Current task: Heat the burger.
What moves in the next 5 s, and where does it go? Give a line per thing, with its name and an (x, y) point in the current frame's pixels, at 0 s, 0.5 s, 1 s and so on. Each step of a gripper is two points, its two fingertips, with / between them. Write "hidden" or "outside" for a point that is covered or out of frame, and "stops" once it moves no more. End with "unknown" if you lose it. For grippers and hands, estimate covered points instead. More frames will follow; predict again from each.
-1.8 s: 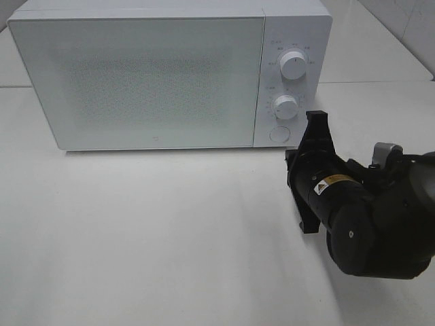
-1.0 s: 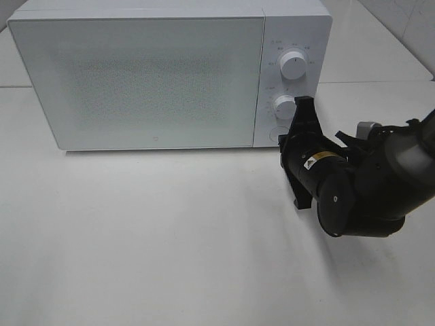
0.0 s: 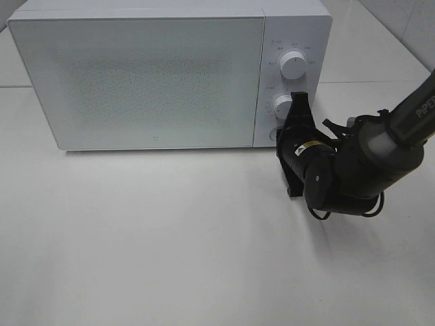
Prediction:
white microwave door: (147, 83) (141, 99) (135, 115) (111, 138) (78, 160) stops
right gripper: (279, 132)/(279, 137) (279, 132)/(279, 137) (278, 132)/(278, 137) (278, 132)/(278, 137) (277, 130)/(277, 135) (262, 129)/(262, 134) (249, 138)/(251, 143) (237, 153)/(241, 158) (240, 177)/(243, 183) (253, 179)/(256, 188) (254, 124)/(266, 156)

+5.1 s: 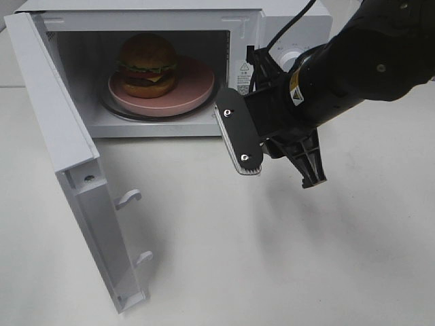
pink plate: (161, 86) (161, 86) (161, 86) (161, 86) (161, 86) (161, 86) (161, 87) (165, 88) (170, 94) (168, 100) (179, 112)
burger: (148, 66) (148, 66) (148, 66) (148, 66) (148, 66) (148, 66) (148, 66) (151, 68) (154, 74) (152, 79) (160, 90)
right gripper: (253, 112)/(266, 149) (218, 63)/(240, 154) (191, 59)/(213, 143) (174, 58)/(192, 133) (166, 59)/(177, 126) (165, 71)/(171, 119) (169, 91)/(172, 110) (173, 99)/(175, 108) (178, 106)/(179, 114) (179, 113)/(181, 121) (196, 126)/(199, 135)

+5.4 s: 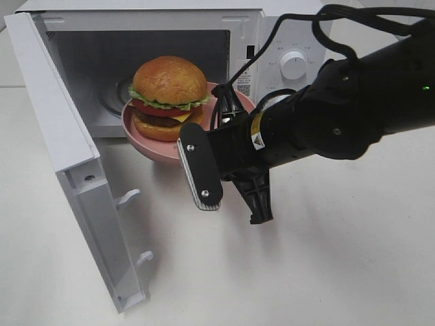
pink plate: (190, 123) (224, 136) (264, 149) (316, 158) (375, 164) (434, 170) hidden hidden hidden (434, 234) (434, 234)
burger: (169, 99) (200, 105) (241, 115) (299, 123) (367, 130) (434, 136) hidden hidden hidden hidden hidden
right gripper: (213, 138)/(216, 147) (252, 159)/(255, 168) (292, 190)/(297, 199) outside outside outside outside outside (431, 255)/(429, 268) (434, 229)/(415, 258) (434, 194)/(410, 246)

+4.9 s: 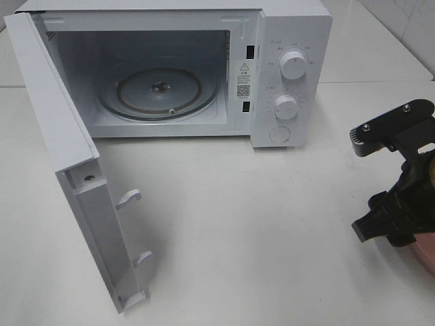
right gripper: (434, 190)/(406, 242) (434, 209)/(422, 262) (434, 221)/(432, 273) outside outside outside outside outside outside outside outside

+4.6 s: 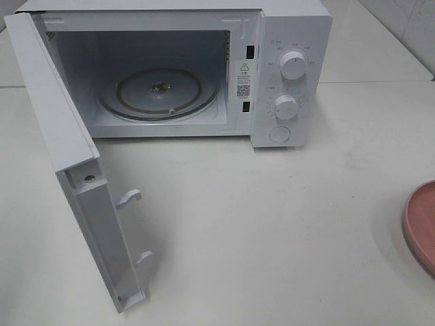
white microwave door: (77, 160) (77, 160) (77, 160) (77, 160) (90, 150) (140, 106) (146, 88) (146, 89) (146, 86) stops
left gripper: outside outside outside outside (44, 110)/(47, 117) (105, 109)/(108, 116) (150, 102)/(153, 108) (181, 93)/(184, 99) (209, 81)/(212, 87) (237, 73)/(241, 79) (244, 67)/(247, 73)

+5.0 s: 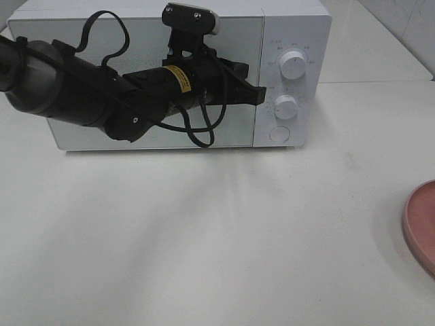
left gripper: (244, 67)/(247, 73) (240, 77)/(245, 83) (236, 88)/(243, 94) (221, 108)/(229, 113) (164, 160)/(170, 163) (92, 170)/(97, 170) (7, 159)/(12, 158) outside outside outside outside

